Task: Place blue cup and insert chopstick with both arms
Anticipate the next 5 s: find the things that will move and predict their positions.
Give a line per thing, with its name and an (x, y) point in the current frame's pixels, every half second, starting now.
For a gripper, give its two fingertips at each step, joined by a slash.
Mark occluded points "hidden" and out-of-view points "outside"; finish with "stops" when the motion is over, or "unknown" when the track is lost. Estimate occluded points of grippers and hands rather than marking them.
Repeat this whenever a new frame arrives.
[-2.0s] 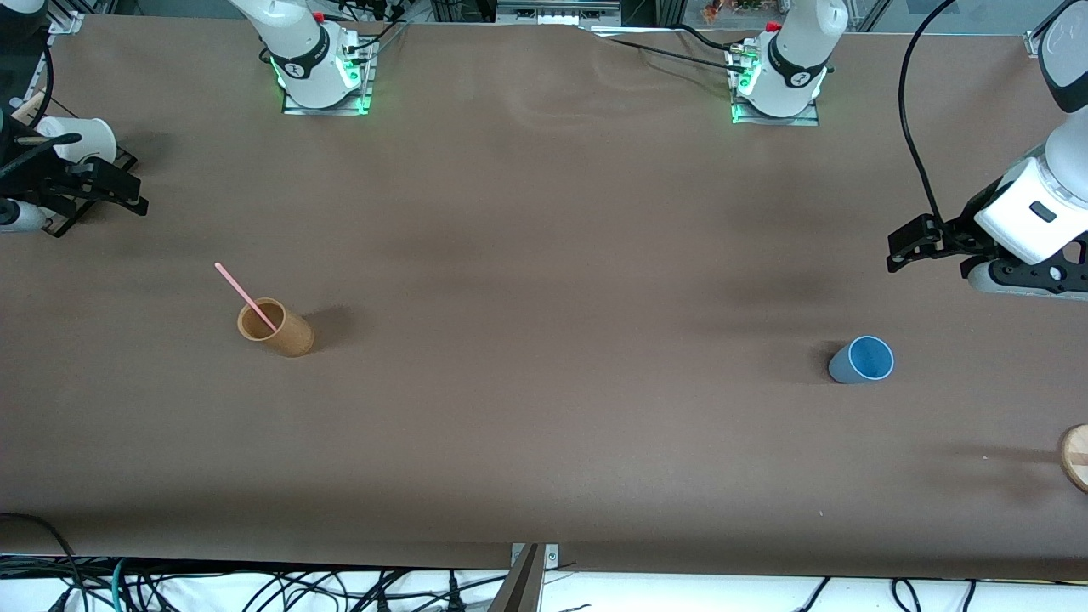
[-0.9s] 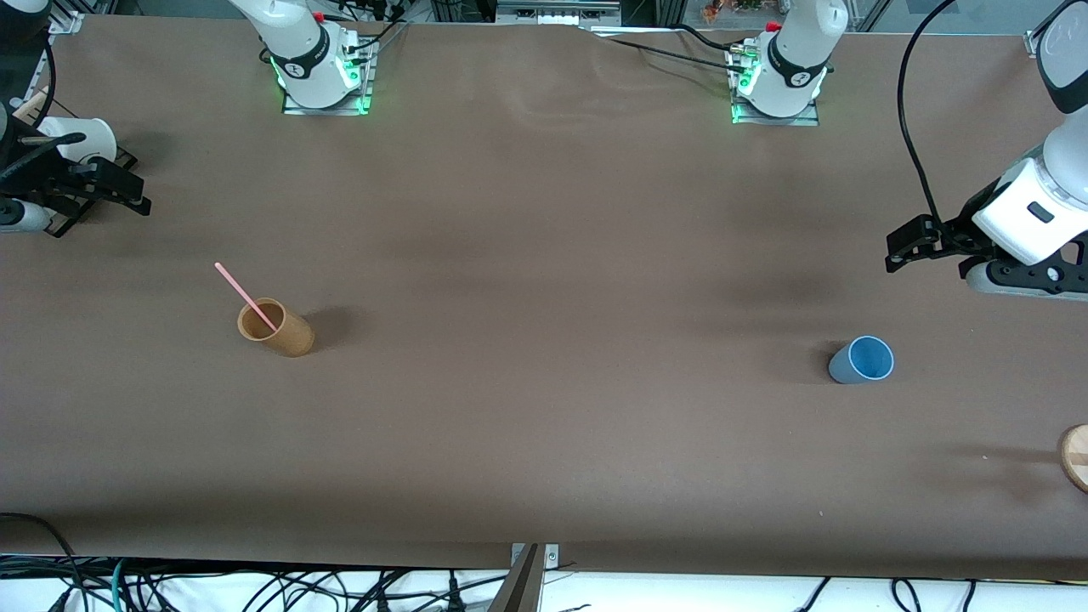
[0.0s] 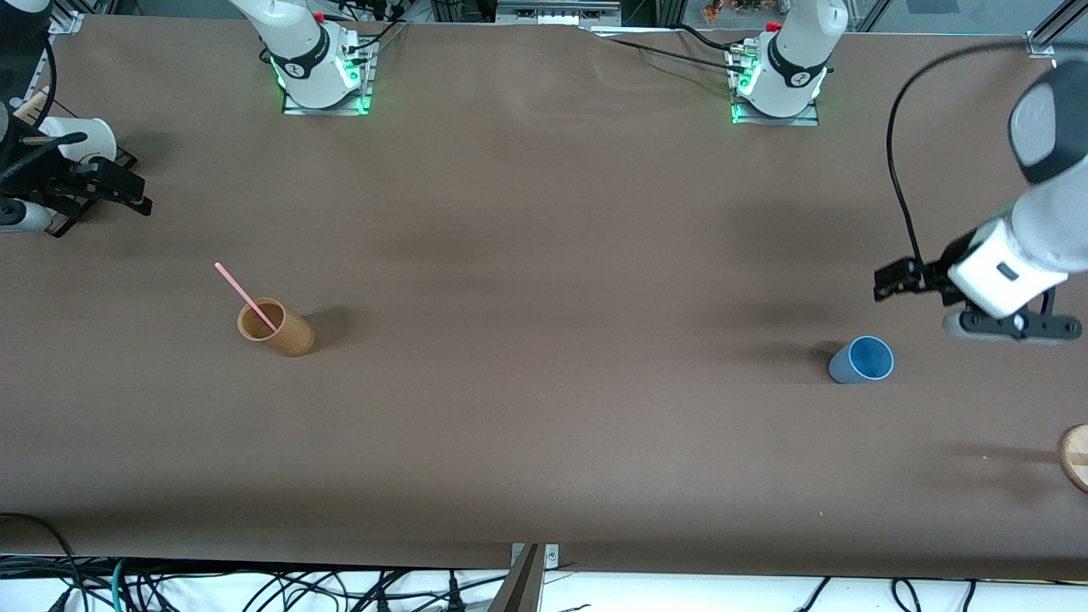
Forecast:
blue cup: (862, 360) (862, 360) (862, 360) (862, 360) (862, 360) (861, 360) (855, 356) (828, 354) (693, 338) (587, 326) hidden
robot's left gripper: (879, 294)/(942, 299) (907, 331)/(963, 339) (884, 353)/(935, 359) (881, 359)/(931, 365) (867, 359)/(915, 365) (870, 359)/(899, 363) (884, 357)/(887, 358) (852, 358)/(854, 359) (704, 335)/(707, 336) (589, 319)/(592, 319) (568, 322)/(570, 322)

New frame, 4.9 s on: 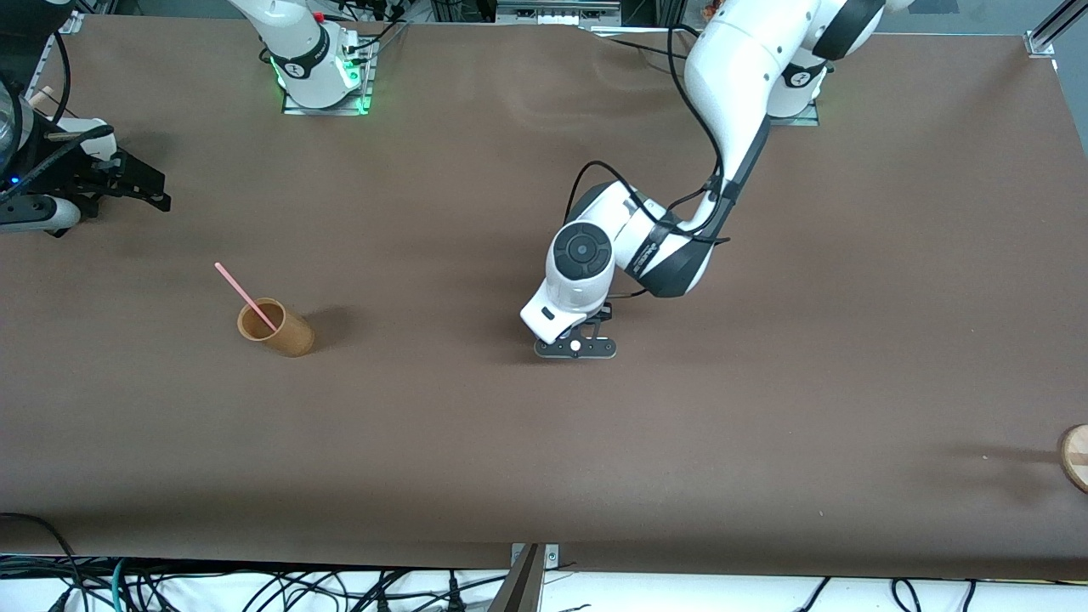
pink chopstick: (253, 304) (253, 304) (253, 304) (253, 304) (253, 304) (253, 304) (246, 301) (277, 266) (381, 247) (489, 250) (521, 266)
robot's left gripper: (569, 321)/(572, 321) (562, 326)/(573, 326) (538, 324)/(584, 322) (627, 335)/(685, 326) (788, 315)/(851, 313) (915, 272)/(983, 275) (928, 236)/(995, 237) (917, 226)/(983, 228) stops
robot's right gripper: (98, 211)/(165, 206) (111, 208)/(175, 203) (144, 233)/(201, 222) (203, 273)/(252, 253) (221, 300)/(265, 277) (246, 292)/(253, 289) (235, 291)/(240, 289) (241, 244)/(246, 242) (392, 216)/(397, 215) (487, 232)/(491, 233) (522, 242)/(526, 243)

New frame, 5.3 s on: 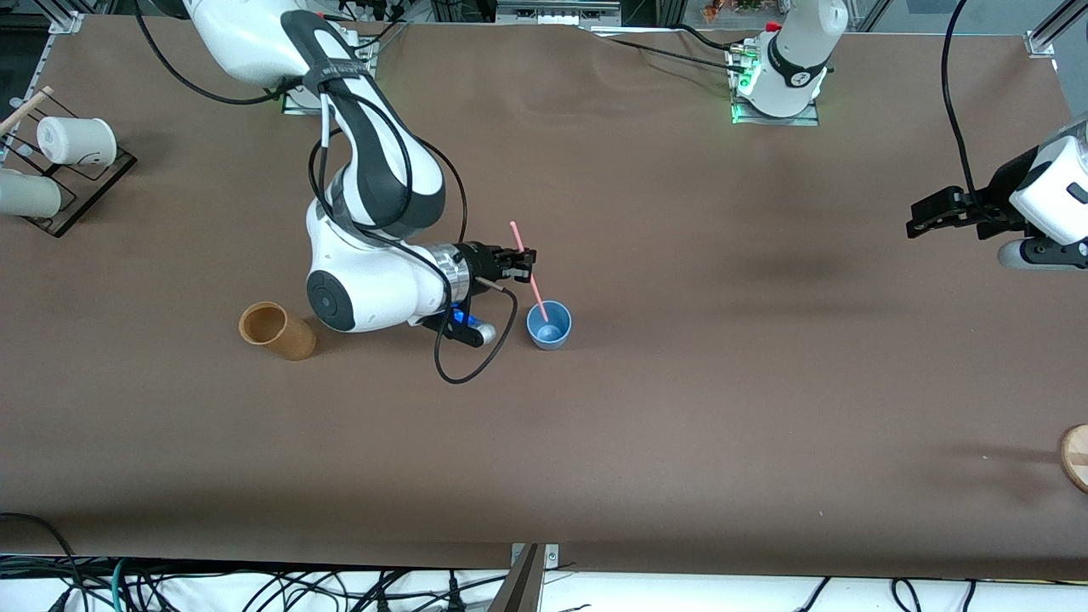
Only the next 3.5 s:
pink chopstick: (530, 272) (542, 287) (545, 294) stops
robot's right gripper: (528, 255)/(532, 256) (520, 262)/(538, 268) (473, 276)/(518, 289) (342, 265)/(400, 266) (219, 260)/(279, 249) (102, 233)/(170, 228) (112, 223)/(180, 218) (119, 217)/(184, 214)

